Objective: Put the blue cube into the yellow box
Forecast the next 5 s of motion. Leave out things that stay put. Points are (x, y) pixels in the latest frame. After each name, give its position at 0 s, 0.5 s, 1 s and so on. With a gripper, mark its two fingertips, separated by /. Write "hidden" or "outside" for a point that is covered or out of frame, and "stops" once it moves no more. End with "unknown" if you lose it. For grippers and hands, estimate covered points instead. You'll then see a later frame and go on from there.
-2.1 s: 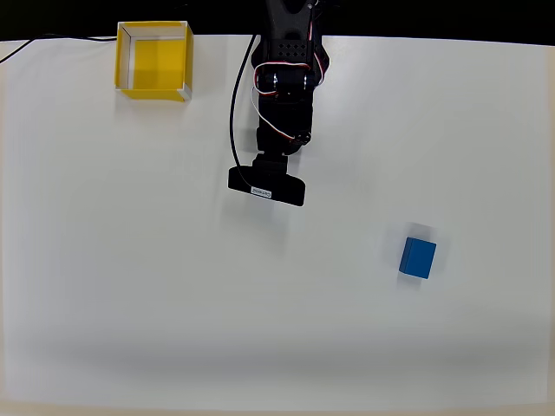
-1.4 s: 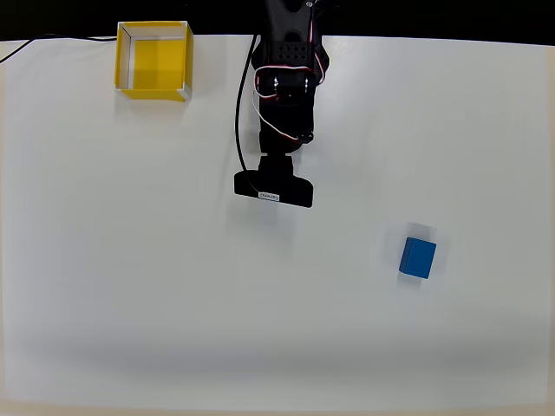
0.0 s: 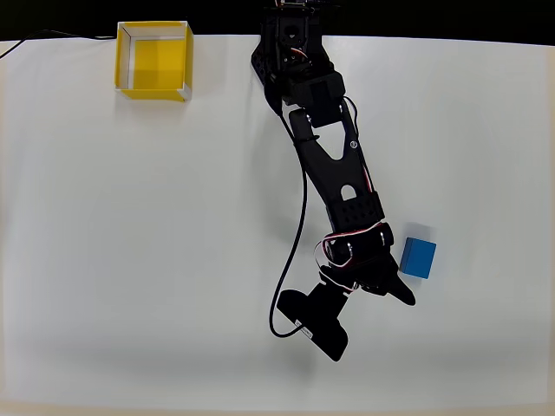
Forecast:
blue cube: (418, 257) (418, 257) hidden (418, 257) (405, 266) (345, 309) (203, 297) (92, 225) (52, 130) (78, 80) (119, 62)
gripper: (351, 276)/(404, 304) (391, 274)/(446, 297) (403, 260)/(452, 280) (408, 252)/(438, 261) (398, 253)/(420, 254) (351, 306)/(376, 306) (189, 298)/(214, 305) (73, 222)/(94, 238) (30, 115)/(44, 138) (83, 66)/(92, 90) (125, 48)/(132, 72)

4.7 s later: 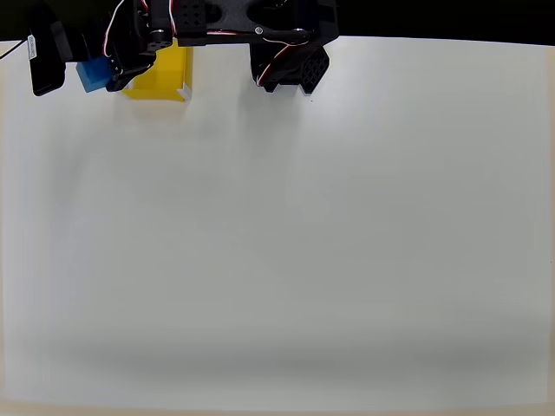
blue cube: (96, 73) (134, 55) (145, 58) (150, 62) (151, 67) (148, 72) stops
gripper: (98, 60)/(106, 84) (139, 44)/(144, 67) (149, 47)/(154, 69) (159, 52)/(164, 73) (152, 52)/(156, 75) (151, 49)/(157, 86) (174, 44)/(185, 72) (152, 73)/(159, 86) (214, 184)/(214, 184) (276, 182)/(276, 182) (283, 155)/(283, 155)

